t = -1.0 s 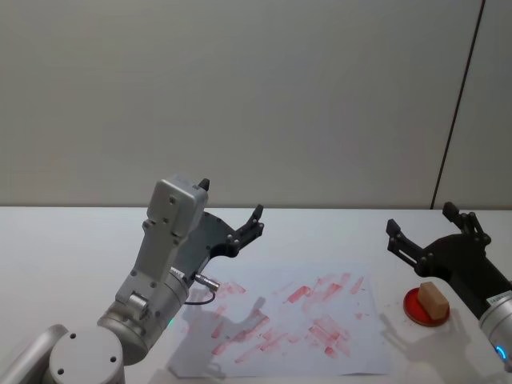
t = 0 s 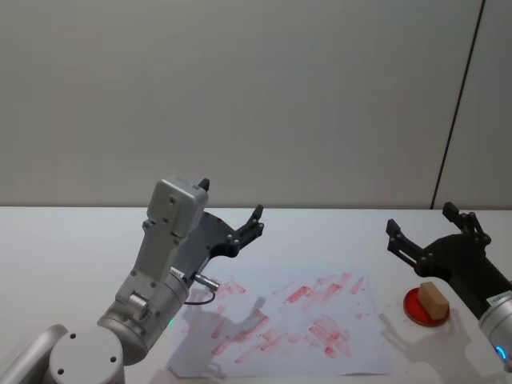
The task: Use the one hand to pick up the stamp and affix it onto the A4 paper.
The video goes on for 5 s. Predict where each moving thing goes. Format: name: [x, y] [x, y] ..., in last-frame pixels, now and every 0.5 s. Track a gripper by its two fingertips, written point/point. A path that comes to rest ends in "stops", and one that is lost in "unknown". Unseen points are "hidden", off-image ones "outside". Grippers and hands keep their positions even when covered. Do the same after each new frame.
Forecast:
wooden stamp block: [433, 301] [433, 301] [433, 301] [433, 301] [433, 301] [433, 301] [434, 300] [426, 291] [411, 276] [385, 261] [350, 276]
robot's right gripper: [393, 225]/[446, 208] [398, 226]/[451, 210] [448, 238]/[503, 228] [450, 271]/[503, 263] [417, 293]/[465, 282] [404, 300]/[450, 287] [405, 299]/[439, 289] [415, 298]/[428, 294] [411, 285]/[422, 282] [371, 254]/[381, 251] [333, 271]/[342, 266]

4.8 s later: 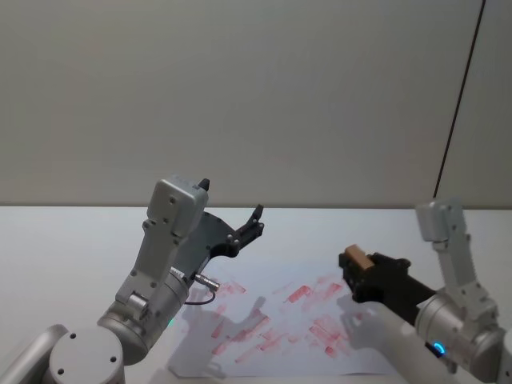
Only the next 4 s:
wooden stamp block: [358, 262] [338, 297] [334, 307] [332, 310] [340, 292] [384, 279] [428, 266] [440, 273] [440, 291]
robot's right gripper: [344, 258]/[354, 254] [325, 296]/[333, 290] [321, 313]/[329, 307] [322, 316]/[330, 310] [320, 279]/[329, 274] [366, 237]/[376, 233] [417, 257]/[428, 254] [430, 268]/[440, 264] [426, 283]/[436, 279]

